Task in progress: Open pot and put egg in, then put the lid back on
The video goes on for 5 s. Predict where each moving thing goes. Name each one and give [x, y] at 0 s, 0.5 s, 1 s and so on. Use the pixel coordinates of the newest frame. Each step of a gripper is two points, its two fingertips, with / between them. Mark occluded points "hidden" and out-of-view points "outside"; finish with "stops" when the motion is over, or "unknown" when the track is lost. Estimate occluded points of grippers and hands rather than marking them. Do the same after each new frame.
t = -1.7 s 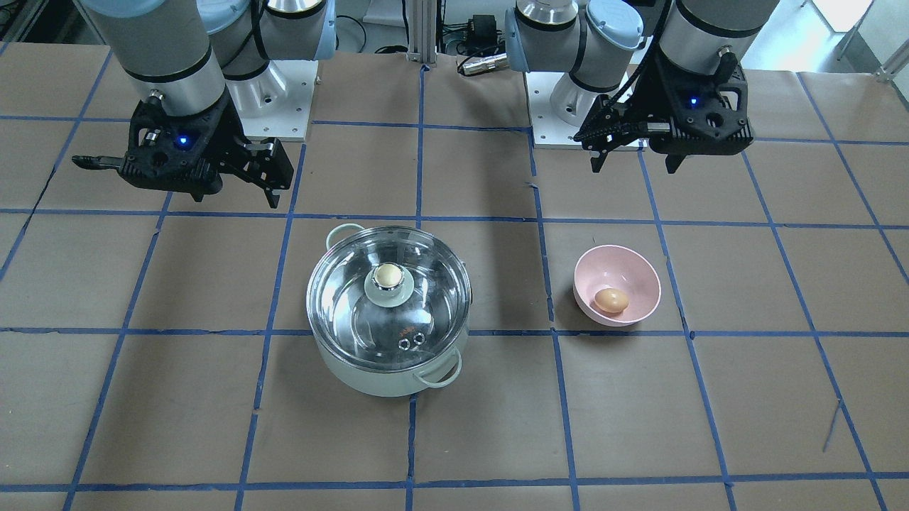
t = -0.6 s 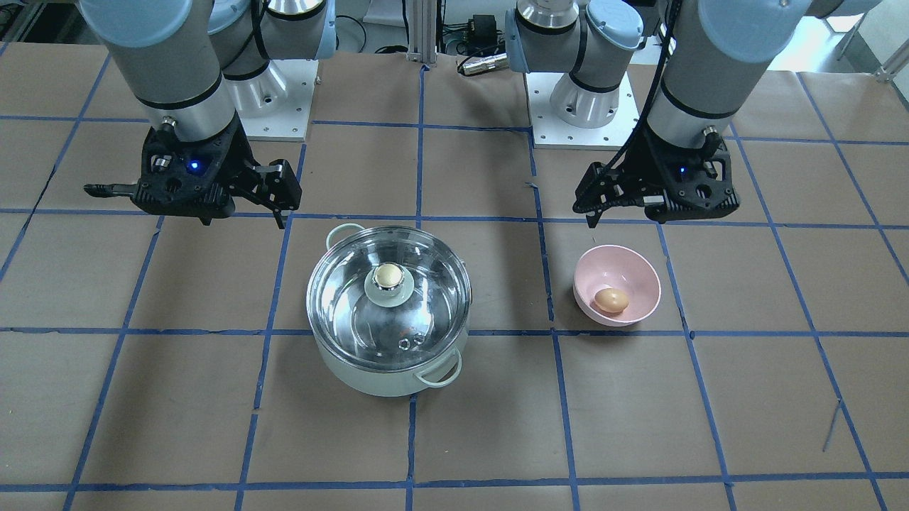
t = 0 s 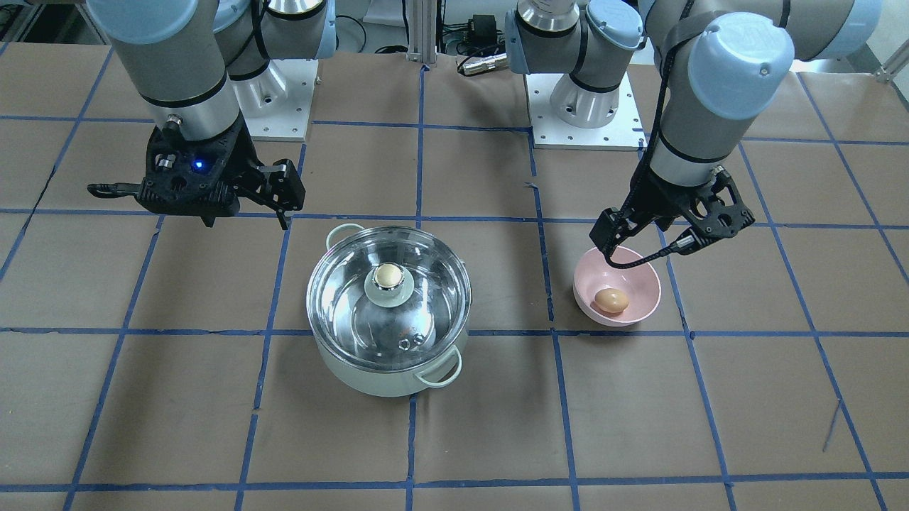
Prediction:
robot's left gripper: [656, 229]/[606, 253] [655, 239]/[617, 275] [653, 240]/[626, 283] [646, 250]/[627, 296] [639, 257]/[627, 300] [625, 257]/[613, 296] [619, 258]/[607, 296] [617, 259]/[609, 298] [616, 263]/[613, 304] [616, 272]/[614, 312] [618, 276]/[617, 311]

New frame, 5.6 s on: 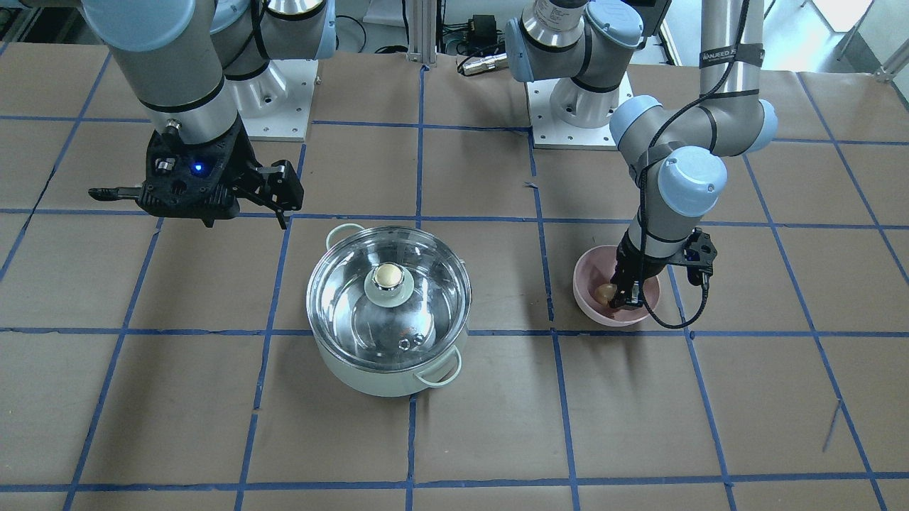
brown egg: [606, 294] [606, 294] [606, 294] [606, 293] [606, 293] [605, 292] [604, 284] [602, 276] [601, 268] stops
robot's left gripper: [616, 286]/[615, 306] [616, 286]/[615, 306] [615, 286]/[615, 306] [614, 285]/[614, 305] [613, 284]/[613, 305] [616, 287]/[616, 307] [616, 283]/[615, 304] [617, 271]/[615, 293] [612, 260]/[608, 283] stops
robot's right gripper: [283, 228]/[214, 226] [283, 228]/[215, 225] [283, 228]/[215, 225] [283, 228]/[215, 225] [283, 229]/[215, 226] [284, 229]/[216, 227] [284, 231]/[215, 229] [339, 250]/[270, 250] [394, 271]/[331, 272] [403, 290]/[344, 290] [415, 288]/[357, 289]

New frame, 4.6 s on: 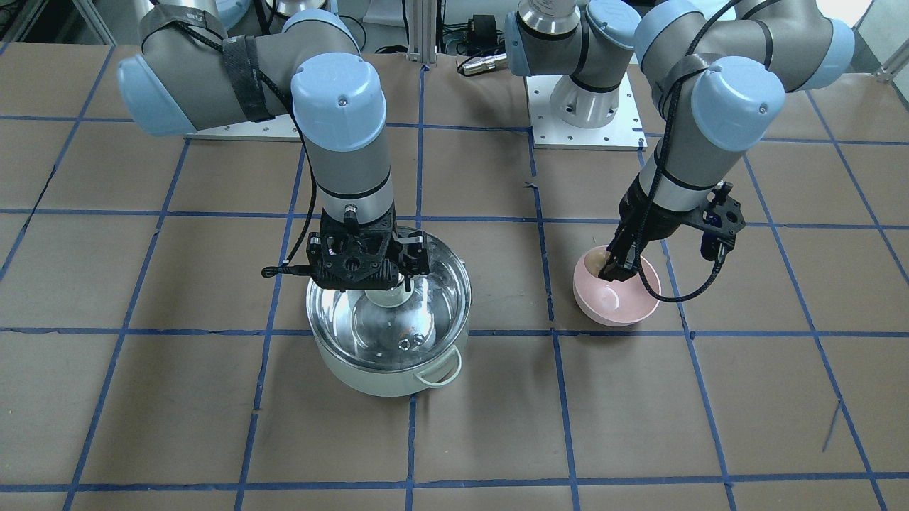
glass pot lid with knob: [389, 295] [389, 295] [389, 295] [385, 294] [336, 281] [264, 260] [252, 258] [241, 255] stops
brown egg: [599, 263] [601, 262] [602, 261] [602, 260] [569, 258] [519, 254] [483, 268] [448, 282] [430, 292] [433, 298] [436, 303]
robot's left gripper: [611, 256]/[605, 278] [615, 254]/[608, 276] [615, 255]/[608, 277] [617, 255]/[610, 277] [592, 251]/[581, 272] [525, 250]/[505, 265] [469, 273]/[443, 280] [439, 284]/[412, 288] [442, 287]/[415, 291] [446, 291]/[420, 295] [462, 292]/[423, 297]
robot's right gripper: [405, 290]/[346, 290] [416, 289]/[359, 290] [405, 292]/[372, 293] [401, 288]/[367, 289] [368, 263]/[330, 263] [280, 250]/[240, 247] [253, 242]/[213, 240] stops

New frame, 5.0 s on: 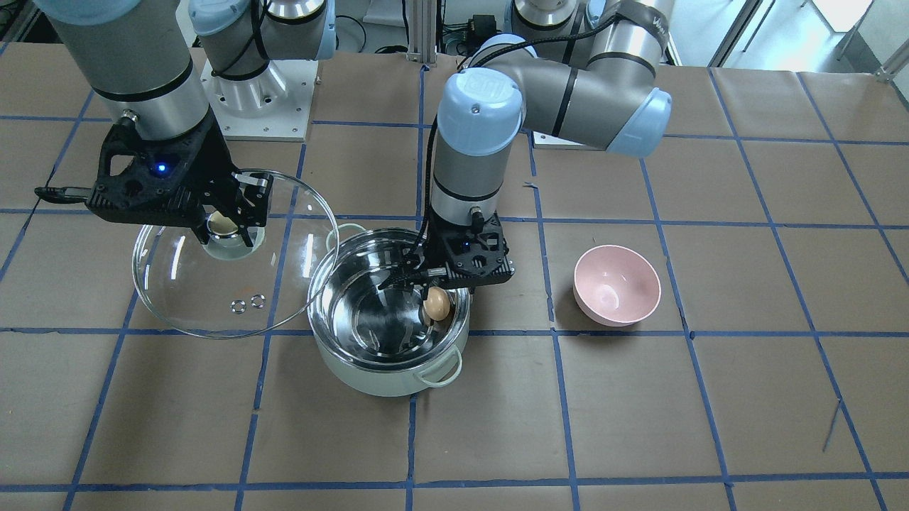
glass pot lid with knob: [236, 254] [254, 257] [271, 259] [293, 264] [328, 275] [364, 287] [394, 297] [391, 296] stops
robot's left gripper: [466, 291]/[426, 296] [537, 243]/[485, 251] [623, 173]/[558, 178] [671, 141]/[602, 143] [671, 143]/[601, 144] [666, 147]/[596, 148] stops
robot's right gripper: [249, 245]/[209, 242] [249, 245]/[210, 242] [262, 244]/[223, 242] [347, 270]/[311, 268] [419, 284]/[385, 285] [423, 286]/[390, 287] [408, 293]/[375, 294] [400, 294]/[367, 294] stops

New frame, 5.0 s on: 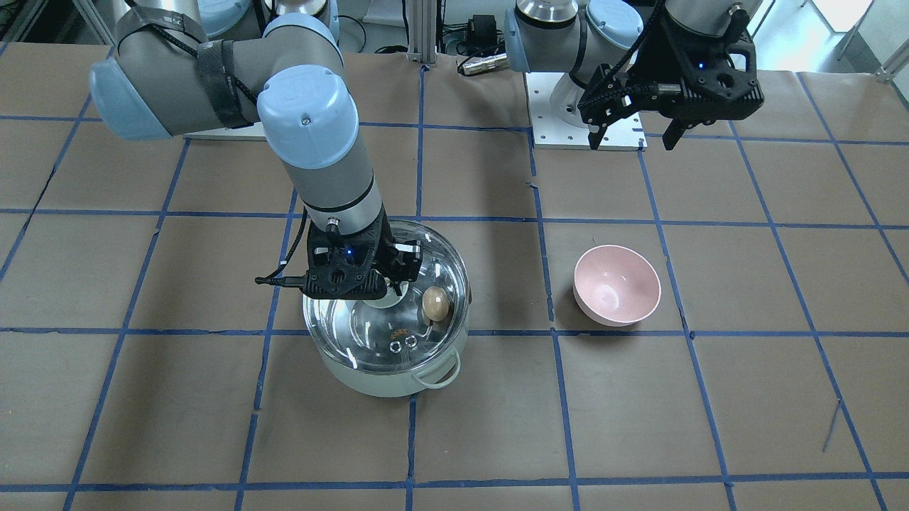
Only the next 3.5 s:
robot's right gripper: [397, 293]/[365, 293] [394, 296]/[359, 295] [396, 295]/[356, 294] [398, 293]/[361, 292] [404, 290]/[367, 290] [411, 286]/[374, 285] [406, 288]/[368, 288] [354, 287]/[313, 286]

